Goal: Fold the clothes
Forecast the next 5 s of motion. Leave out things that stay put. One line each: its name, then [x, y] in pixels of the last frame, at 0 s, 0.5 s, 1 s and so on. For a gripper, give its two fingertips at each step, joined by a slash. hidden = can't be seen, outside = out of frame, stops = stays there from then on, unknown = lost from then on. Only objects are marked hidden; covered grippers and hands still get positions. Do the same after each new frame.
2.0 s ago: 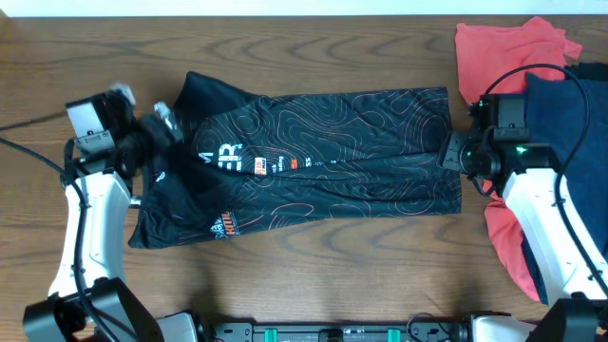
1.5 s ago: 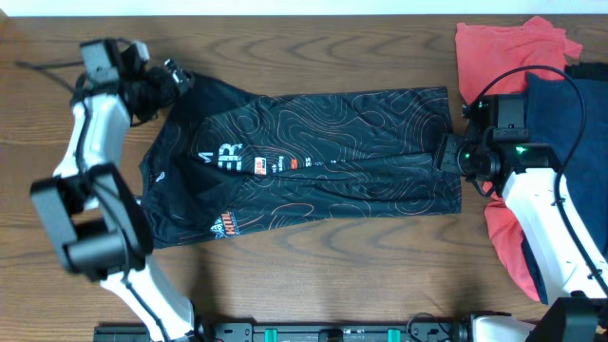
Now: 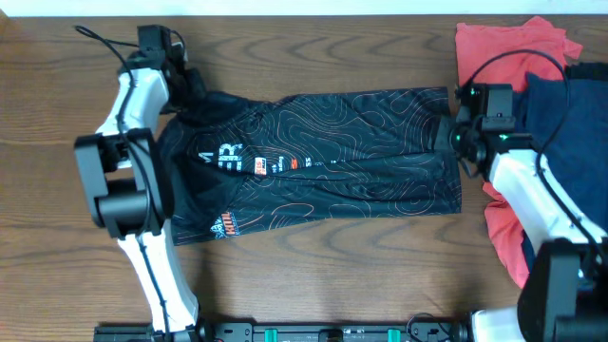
black patterned shirt: [289, 161] [289, 161] [289, 161] [290, 164] [291, 166] [292, 182] [290, 192] [288, 196] stops
robot's left gripper: [193, 93]/[194, 93] [191, 101]/[191, 100] [191, 104]/[192, 103] [191, 106]/[192, 106] [191, 111]/[192, 111] [165, 140]/[166, 140] [159, 169]/[160, 168] [157, 190]/[158, 190] [149, 203]/[160, 198] [148, 194]/[170, 184] [151, 195]/[173, 184]
robot's right gripper: [432, 120]/[457, 124] [427, 105]/[455, 108] [430, 95]/[451, 97] [439, 96]/[441, 96] [446, 103]/[446, 103] [464, 118]/[465, 118] [464, 160]/[464, 160] [464, 172]/[466, 173] [457, 176]/[474, 178] [447, 185]/[474, 187] [425, 187]/[454, 187]

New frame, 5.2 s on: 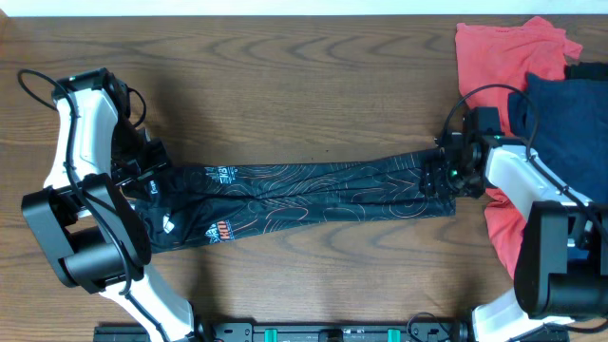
black patterned shirt: [287, 197] [290, 197] [308, 196] [287, 198] [279, 199] [276, 199] [275, 199] [279, 197] stops
robot's left gripper: [152, 197]/[175, 186] [158, 195]/[181, 184] [159, 195]/[181, 184] [159, 195]/[181, 184] [159, 195]/[181, 184] [159, 195]/[181, 184] [159, 195]/[181, 184] [159, 195]/[181, 184] [155, 202]/[190, 186] [175, 225]/[210, 207] [196, 209]/[197, 208]
robot's right gripper: [423, 187]/[452, 187] [435, 188]/[435, 188] [469, 170]/[469, 170] [393, 183]/[393, 183] [354, 181]/[354, 181] [343, 180]/[344, 180] [323, 191]/[335, 183] [342, 177]/[358, 170] [363, 173]/[381, 168] [380, 167]/[400, 165] [381, 169]/[401, 166]

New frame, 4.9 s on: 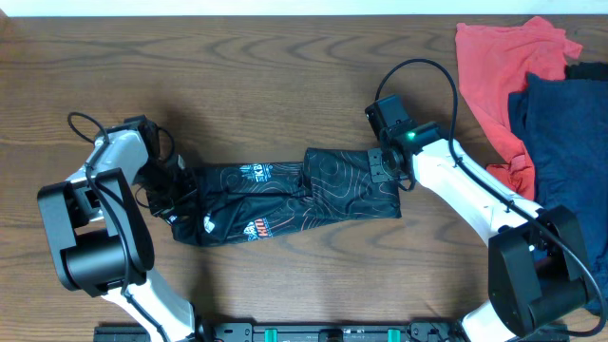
black patterned shirt: [285, 196] [258, 190] [272, 191] [287, 193] [295, 194] [296, 191] [296, 190] [296, 191] [299, 193] [309, 197] [315, 199]
robot's left gripper: [198, 211]/[199, 211] [149, 178]/[150, 178] [213, 164]/[214, 164] [304, 168]/[306, 168] [320, 180]/[328, 181] [273, 162]/[296, 163] [223, 161]/[248, 155] [235, 190]/[261, 184] [236, 211]/[262, 205] stops
robot's right gripper: [381, 168]/[401, 166] [388, 168]/[407, 166] [411, 167]/[431, 167] [412, 168]/[432, 168] [412, 168]/[431, 168] [388, 162]/[408, 159] [317, 166]/[339, 149] [321, 170]/[333, 160] [370, 176]/[370, 176] [376, 167]/[387, 163] [321, 196]/[332, 190]

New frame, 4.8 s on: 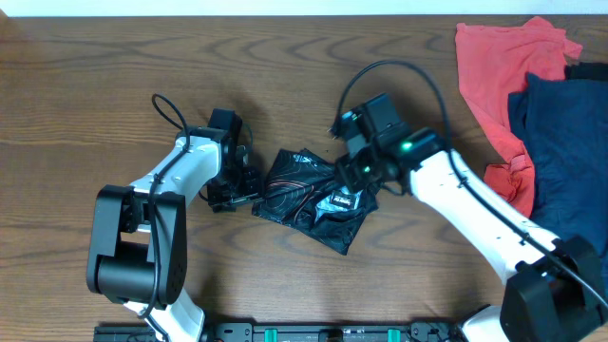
black patterned shirt: [315, 199] [314, 199] [314, 199] [313, 199] [314, 199] [316, 200] [319, 201] [314, 193] [216, 150] [111, 141] [100, 149]
robot's left gripper: [236, 207]/[262, 201] [236, 207]/[263, 201] [236, 207]/[263, 201] [236, 208]/[263, 202] [236, 208]/[262, 202] [233, 172]/[272, 167] [257, 163]/[291, 157] [295, 171]/[296, 171] [160, 109]/[162, 108] [33, 187]/[53, 149] [64, 165]/[88, 129]
robot's right gripper: [336, 176]/[348, 170] [313, 213]/[323, 206] [309, 209]/[318, 203] [331, 221]/[331, 221] [357, 220]/[357, 220] [373, 187]/[379, 187] [380, 185]/[386, 184] [381, 187]/[387, 187] [382, 189]/[388, 188] [382, 188]/[388, 187] [360, 177]/[392, 176]

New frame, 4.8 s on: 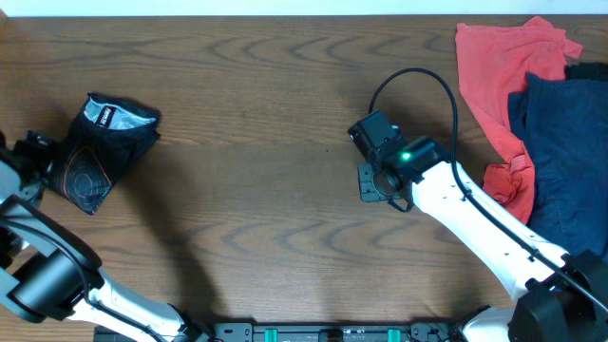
robot's left gripper: [40, 185]/[58, 146] [140, 128]/[174, 106] [234, 175]/[274, 169] [222, 193]/[268, 194] [192, 175]/[246, 183] [180, 186]/[237, 195] [180, 196]/[236, 204] stops
robot's right gripper: [373, 184]/[391, 183] [350, 168]/[396, 167] [382, 144]/[428, 149] [400, 153]/[448, 159] [427, 163]/[482, 168] [431, 181]/[487, 186] [461, 214]/[513, 226] [444, 229]/[491, 240] [448, 190]/[500, 193] [441, 190]/[495, 189] [439, 191]/[493, 188]

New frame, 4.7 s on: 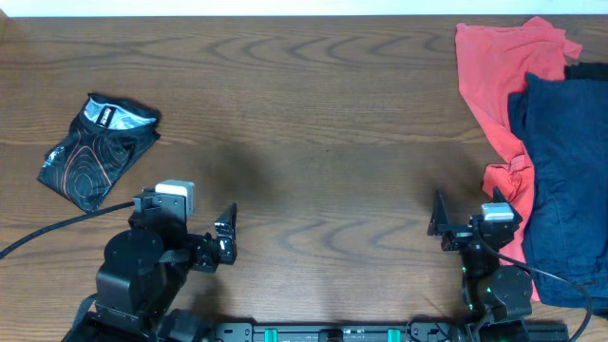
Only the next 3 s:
robot's left gripper: [181, 196]/[236, 204] [181, 196]/[236, 204] [174, 202]/[230, 208] [152, 216]/[204, 208] [160, 194]/[208, 187] stops

